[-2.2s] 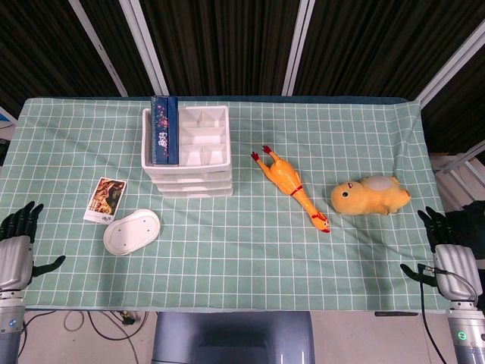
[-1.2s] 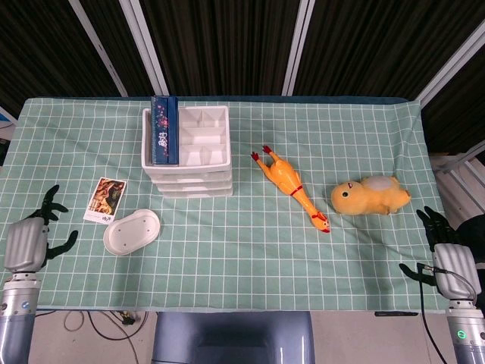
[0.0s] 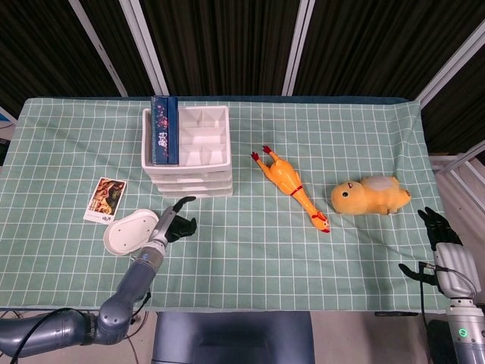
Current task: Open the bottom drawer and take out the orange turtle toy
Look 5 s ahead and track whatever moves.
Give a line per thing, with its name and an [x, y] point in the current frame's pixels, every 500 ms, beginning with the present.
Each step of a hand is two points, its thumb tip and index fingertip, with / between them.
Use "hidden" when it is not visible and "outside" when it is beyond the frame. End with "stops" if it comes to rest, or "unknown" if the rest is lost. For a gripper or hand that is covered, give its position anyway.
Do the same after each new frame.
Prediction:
clear plastic bottom drawer: [196, 175] [196, 175] [196, 175] [197, 175] [200, 175] [204, 181] [207, 187] [207, 187] [207, 187] [207, 187] [205, 194]
dark blue patterned box: [164, 130] [164, 130] [164, 130] [166, 130] [169, 131] [171, 133] stops
left robot hand: [194, 219]/[195, 198] [205, 215]/[203, 197] [209, 212]/[206, 195] [213, 211]/[209, 194] [217, 210]/[214, 194] [219, 216]/[219, 200] [221, 227]/[220, 209] [221, 235]/[220, 212] [218, 234]/[221, 208] [205, 227]/[208, 203] [190, 229]/[194, 211]

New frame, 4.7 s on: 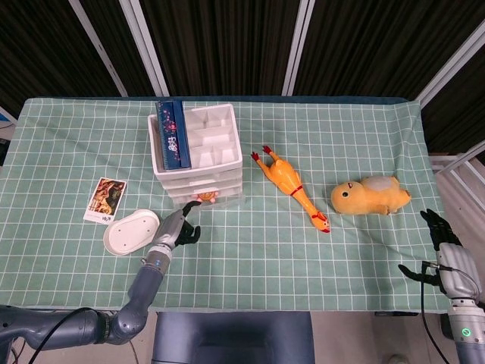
clear plastic bottom drawer: [207, 187] [204, 198] [202, 208] [202, 218] stops
orange turtle toy: [205, 194] [202, 202] [200, 213] [200, 224] [200, 224] [199, 224] [199, 224] [200, 225] [201, 225] [204, 226] [193, 235]
left robot hand: [199, 227]/[201, 203] [184, 231]/[189, 217] [181, 240]/[187, 227] [181, 251]/[187, 239] [184, 240]/[187, 220] [187, 230]/[189, 211] [187, 228]/[189, 213] [186, 229]/[188, 216] [187, 228]/[189, 218] [190, 224]/[193, 215] [180, 231]/[183, 224]

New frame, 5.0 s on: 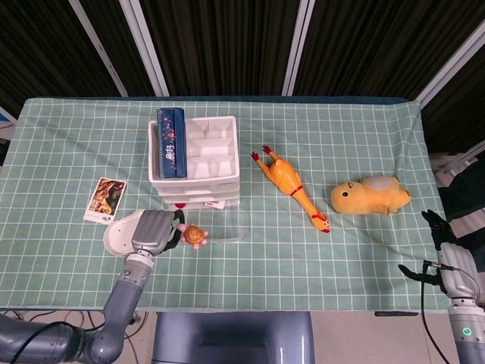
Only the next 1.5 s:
orange turtle toy: [193, 235] [178, 259] stops
left robot hand: [180, 231]/[183, 224] [164, 256]/[167, 247] [160, 268]/[164, 243] [116, 256]/[111, 209]

